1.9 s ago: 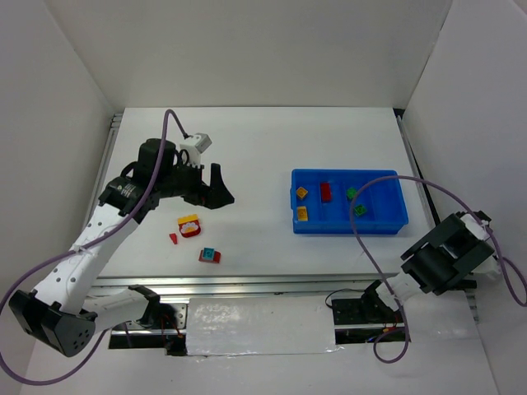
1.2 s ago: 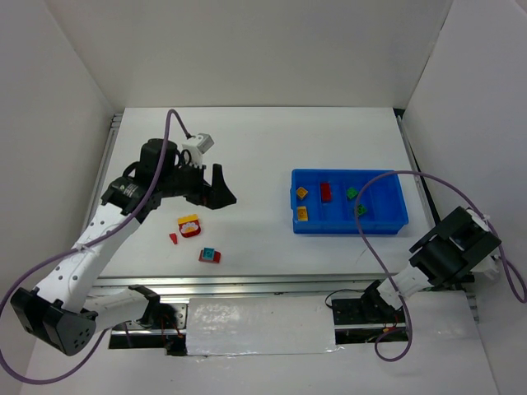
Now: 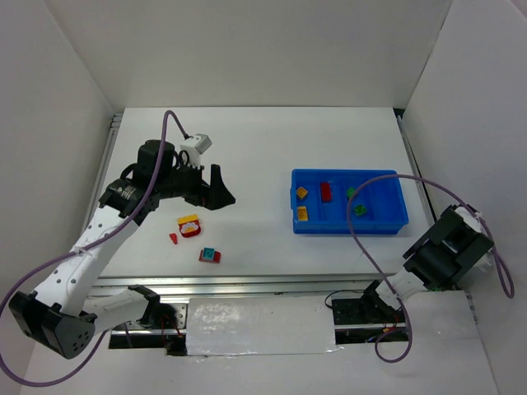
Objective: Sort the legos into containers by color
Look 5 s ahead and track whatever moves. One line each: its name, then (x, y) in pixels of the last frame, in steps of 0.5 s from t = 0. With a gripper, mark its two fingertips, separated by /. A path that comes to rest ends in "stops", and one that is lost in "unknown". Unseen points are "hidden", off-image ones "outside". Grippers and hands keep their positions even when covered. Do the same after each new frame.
robot's left gripper: (214, 191)/(235, 199) (213, 191)/(233, 200) (213, 192)/(234, 201) (213, 193)/(233, 203) (213, 194)/(232, 204) (213, 194)/(232, 205) (215, 196)/(233, 208) (216, 197)/(234, 209) stops
robot's right gripper: (427, 278)/(427, 278) (418, 257)/(418, 257) (416, 241)/(425, 267) (421, 250)/(428, 276) (420, 253)/(429, 276) (422, 256)/(430, 279) (432, 263)/(436, 285) (430, 266)/(433, 286) (425, 267)/(425, 286) (422, 269)/(421, 285) (421, 271)/(420, 282)

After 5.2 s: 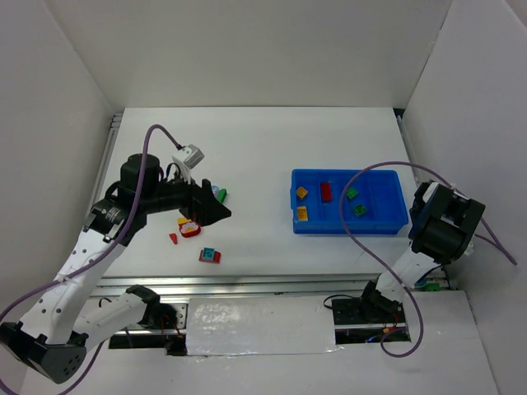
robot's left gripper: (213, 198)/(231, 212) (214, 199)/(231, 213) (216, 206)/(233, 220) (219, 211)/(236, 225) (218, 206)/(238, 218) (216, 201)/(237, 213) (215, 198)/(236, 210) (211, 196)/(232, 210) stops
robot's right gripper: (421, 267)/(420, 282) (424, 274)/(412, 292) (426, 283)/(406, 299) (428, 274)/(406, 289) (426, 280)/(404, 292) (429, 280)/(411, 291) (428, 279)/(412, 291) (418, 275)/(406, 287) (402, 249)/(389, 263) (433, 245)/(417, 263) (443, 275)/(426, 290)

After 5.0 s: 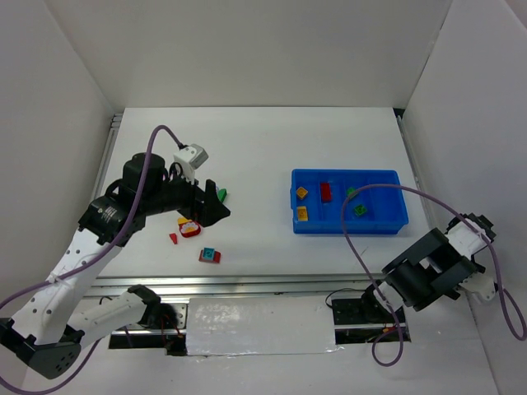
robot's right gripper: (444, 276)/(427, 291) (445, 281)/(428, 294) (439, 283)/(423, 293) (436, 284)/(424, 291) (433, 284)/(427, 289) (438, 279)/(431, 284) (434, 269)/(428, 276) (431, 257)/(426, 265) (429, 222)/(425, 232) (388, 170)/(388, 181) (357, 178)/(359, 187)

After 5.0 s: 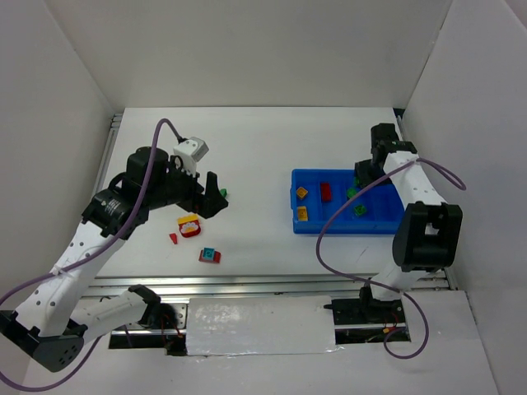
robot's left gripper: (204, 189)/(227, 202) (206, 190)/(230, 203) (204, 191)/(228, 202) (208, 192)/(232, 203) (251, 216)/(272, 231) (325, 248)/(345, 268) (373, 262)/(391, 280) (381, 266)/(397, 284) (365, 262)/(382, 279) (344, 219)/(365, 240) (228, 189)/(256, 197)
robot's right gripper: (357, 178)/(359, 187) (356, 170)/(364, 193) (390, 204)/(395, 232) (394, 240)/(398, 267) (410, 153)/(430, 179) (358, 197)/(376, 209) (347, 224)/(360, 234) (339, 226)/(352, 237) (351, 221)/(366, 235) (378, 214)/(392, 231) (384, 229)/(398, 260)

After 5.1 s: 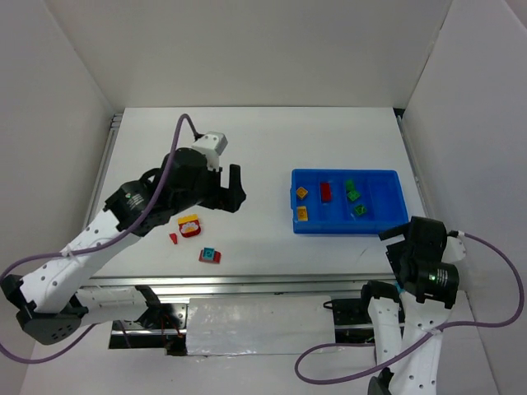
green lego brick: (350, 185) (350, 185) (350, 185) (346, 182) (341, 179) stops
blue compartment tray: (349, 202) (349, 202) (349, 202) (345, 199) (340, 195) stops
robot's left gripper: (215, 187)/(245, 195) (215, 199)/(243, 210) (219, 198)/(246, 209) (214, 187)/(242, 199) (207, 182)/(237, 193) (208, 188)/(237, 200) (212, 197)/(238, 210) (221, 204)/(246, 218) (224, 202)/(249, 216) (225, 200)/(249, 216) (227, 204)/(249, 221)
robot's right gripper: (385, 237)/(397, 268) (393, 250)/(393, 280) (411, 258)/(411, 285) (404, 237)/(422, 259) (414, 229)/(435, 251) (412, 246)/(418, 274) (419, 257)/(398, 279) (422, 279)/(398, 292) (418, 283)/(395, 296) (420, 280)/(398, 294) (420, 282)/(405, 291)

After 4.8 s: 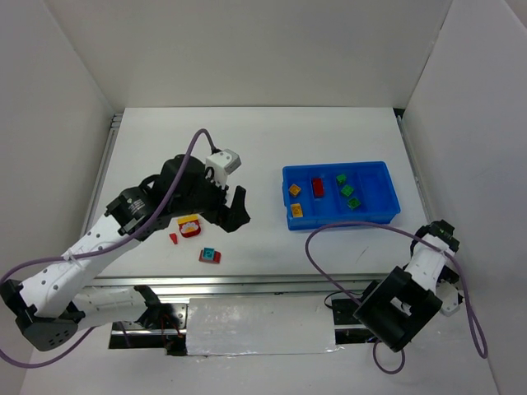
robot's left gripper: (226, 201)/(249, 218) (229, 207)/(250, 225) (233, 209)/(252, 228) (234, 209)/(253, 229) (236, 211)/(256, 229) (238, 212)/(256, 231) (240, 214)/(258, 233) (243, 217)/(260, 236) (245, 218)/(262, 236) (242, 210)/(261, 228) (225, 190)/(251, 203)
robot's right gripper: (424, 278)/(401, 293) (423, 283)/(405, 294) (430, 273)/(408, 291) (432, 266)/(409, 283) (421, 269)/(396, 280) (412, 277)/(388, 288) (419, 277)/(395, 289) (416, 277)/(392, 288) (415, 278)/(396, 286) (416, 277)/(397, 286) (434, 257)/(413, 267)

